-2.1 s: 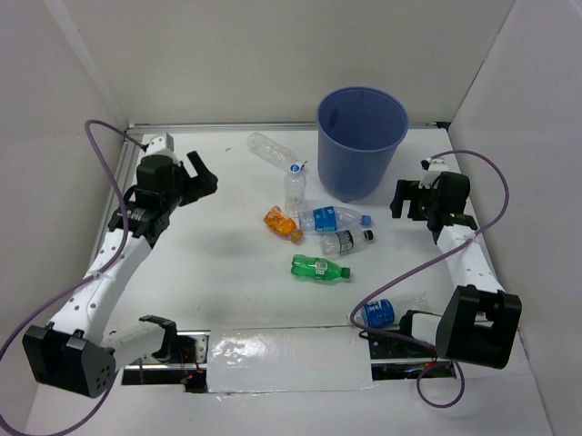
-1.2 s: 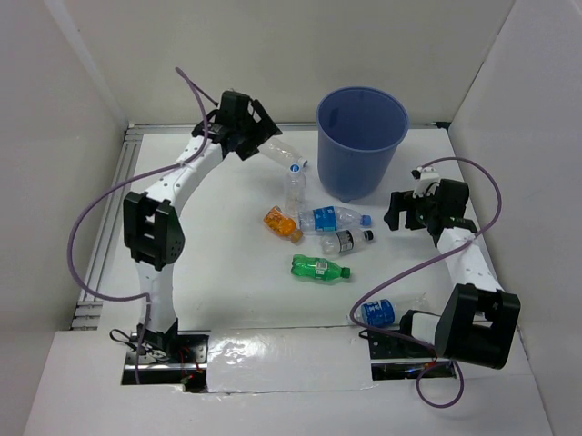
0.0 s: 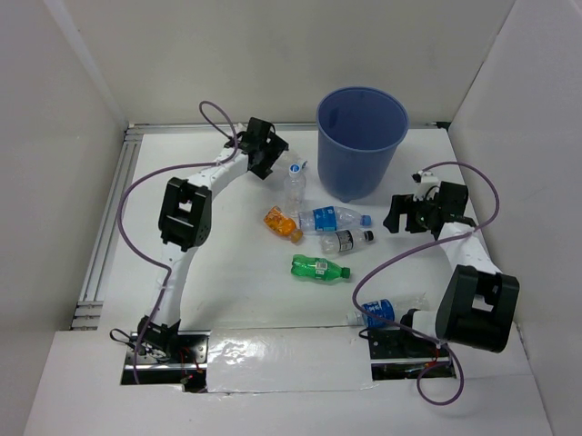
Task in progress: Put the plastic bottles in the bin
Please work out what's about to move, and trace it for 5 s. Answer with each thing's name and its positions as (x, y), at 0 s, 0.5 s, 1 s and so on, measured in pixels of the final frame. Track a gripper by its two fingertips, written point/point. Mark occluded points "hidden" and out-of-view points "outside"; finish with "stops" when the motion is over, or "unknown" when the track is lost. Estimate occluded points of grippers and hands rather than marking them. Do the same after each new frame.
clear unlabeled bottle with white cap: (276, 152) (276, 152) (276, 152) (275, 152) (274, 154) (266, 157) (247, 166) (241, 173) (242, 169) (272, 119) (331, 72)
robot's left gripper: (271, 170)/(285, 149) (272, 165)/(285, 144) (275, 166)/(286, 145) (276, 164)/(286, 142) (276, 163)/(284, 148) (269, 167)/(276, 153) (246, 179)/(256, 166) (241, 185)/(254, 173) (232, 195)/(249, 188) (257, 126)/(277, 121) (331, 79)/(351, 76)
robot's right gripper: (385, 222)/(410, 220) (384, 224)/(409, 222) (384, 225)/(409, 222) (384, 225)/(408, 223) (384, 225)/(409, 223) (384, 225)/(409, 223) (383, 224)/(408, 222) (384, 221)/(409, 217) (384, 219)/(409, 215) (383, 220)/(408, 216) (388, 222)/(396, 220)

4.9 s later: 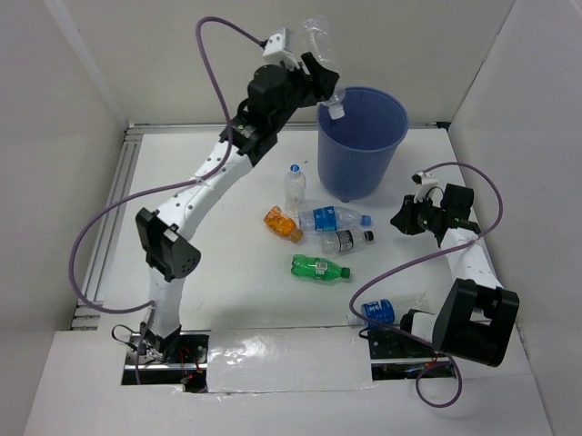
clear unlabeled bottle with white cap: (324, 64) (354, 104) (346, 130) hidden hidden hidden hidden hidden hidden hidden hidden
clear bottle with black label: (346, 241) (346, 241) (346, 241) (346, 241) (348, 214) (349, 114) (351, 139) (368, 143) stops
small orange bottle: (283, 224) (283, 224) (283, 224) (283, 224) (283, 224) (283, 224) (281, 227) (278, 221) (298, 93) hidden hidden
blue-label bottle with blue cap: (333, 220) (333, 220) (333, 220) (333, 220) (333, 220) (333, 220) (333, 220) (333, 220) (333, 220) (333, 221) (326, 208)
robot's left gripper: (317, 78)/(337, 74) (336, 98)/(366, 98) (320, 94)/(353, 95) (234, 206)/(262, 200) (250, 234)/(272, 218) (263, 235)/(283, 217) (273, 233)/(289, 219) (267, 223)/(287, 214) (305, 82)/(329, 77) (331, 113)/(361, 112) (281, 121)/(315, 123)
robot's right gripper: (391, 220)/(394, 220) (374, 230)/(394, 219) (362, 253)/(367, 225) (351, 258)/(347, 232) (350, 235)/(348, 217) (344, 119)/(356, 99) (347, 146)/(362, 117) (344, 226)/(347, 215) (337, 237)/(344, 208) (337, 236)/(343, 207) (333, 232)/(335, 216)

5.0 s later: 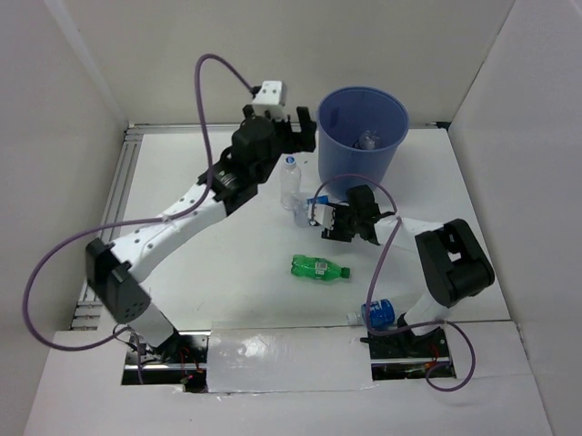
clear unlabeled bottle with blue-topped cap: (290, 183) (289, 182) (292, 179) (294, 177) (298, 153) (301, 103) (356, 105) (359, 132) (359, 132) hidden (353, 136)
green bottle: (319, 268) (319, 268) (319, 268) (319, 268) (319, 268) (319, 268) (319, 268) (319, 268) (321, 261) (341, 143) (351, 110)
robot's left gripper: (281, 121)/(315, 124) (245, 182)/(276, 185) (265, 180)/(293, 183) (282, 169)/(309, 175) (293, 168)/(300, 169) (291, 74)/(301, 77) (342, 94)/(368, 101) (308, 88)/(341, 97) (240, 206)/(268, 210) (262, 196)/(288, 202) (301, 197)/(317, 218)
robot's right gripper: (333, 232)/(335, 216) (333, 236)/(336, 210) (333, 244)/(339, 214) (335, 247)/(341, 216) (336, 246)/(343, 216) (340, 238)/(342, 234) (330, 274)/(332, 245) (318, 279)/(321, 252) (321, 276)/(322, 257) (336, 157)/(347, 134) (350, 133)/(370, 112)

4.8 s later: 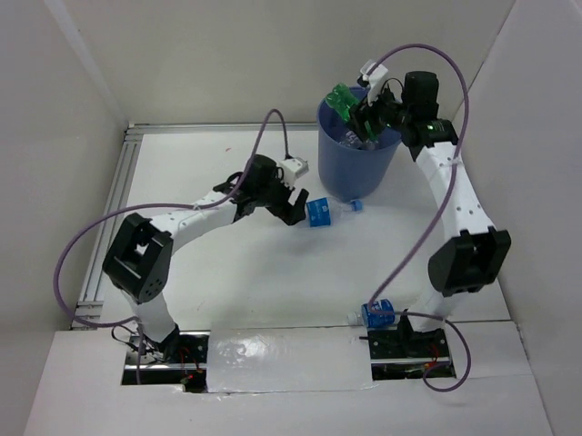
clear unlabeled bottle with blue-topped cap: (356, 135) (349, 136) (345, 136) (343, 136) hidden hidden (338, 137) stops
blue-label bottle with blue cap: (326, 211) (329, 206) (335, 194) (356, 140) (369, 107) (360, 128) stops
blue-label bottle with white cap: (388, 311) (388, 311) (388, 311) (389, 312) (390, 313) (392, 313) (395, 313) (399, 304) (401, 298) stops
robot's left gripper: (286, 200)/(305, 217) (301, 204)/(316, 225) (303, 219)/(305, 221) (344, 124)/(347, 127) (345, 115)/(373, 127) (312, 105)/(344, 120) (272, 196)/(300, 212) (263, 225)/(289, 243) (259, 230)/(285, 246) (271, 236)/(296, 254) (323, 266)/(341, 286)
robot's right gripper: (344, 124)/(363, 104) (366, 181)/(376, 153) (360, 264)/(361, 247) (366, 303)/(360, 272) (370, 305)/(363, 273) (373, 312)/(358, 285) (375, 318)/(358, 295) (364, 316)/(354, 298) (355, 307)/(350, 282) (354, 285)/(357, 259) (376, 238)/(398, 226)

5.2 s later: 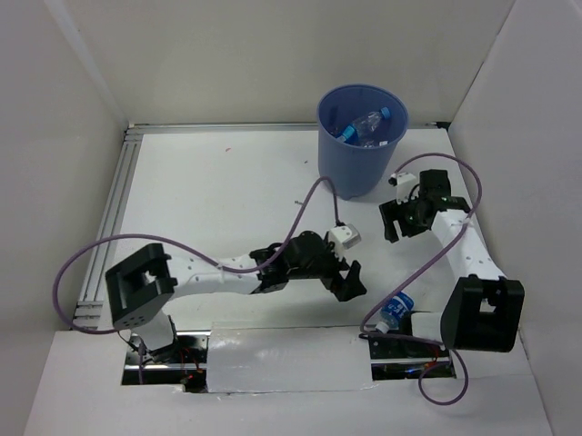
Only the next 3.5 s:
blue-label bottle with white cap: (403, 300) (407, 302) (403, 301) (396, 299) (361, 227) (351, 115) (361, 102) (386, 128)
robot's left gripper: (350, 269)/(366, 290) (386, 287)/(401, 310) (393, 291)/(408, 312) (379, 290)/(392, 307) (346, 222)/(362, 237) (342, 115)/(364, 124) (347, 105)/(371, 105) (336, 110)/(366, 113)
robot's right gripper: (385, 237)/(408, 228) (403, 240)/(422, 236) (404, 240)/(422, 238) (405, 237)/(421, 235) (406, 229)/(408, 229) (401, 235)/(404, 233) (398, 237)/(409, 230) (395, 237)/(413, 227)

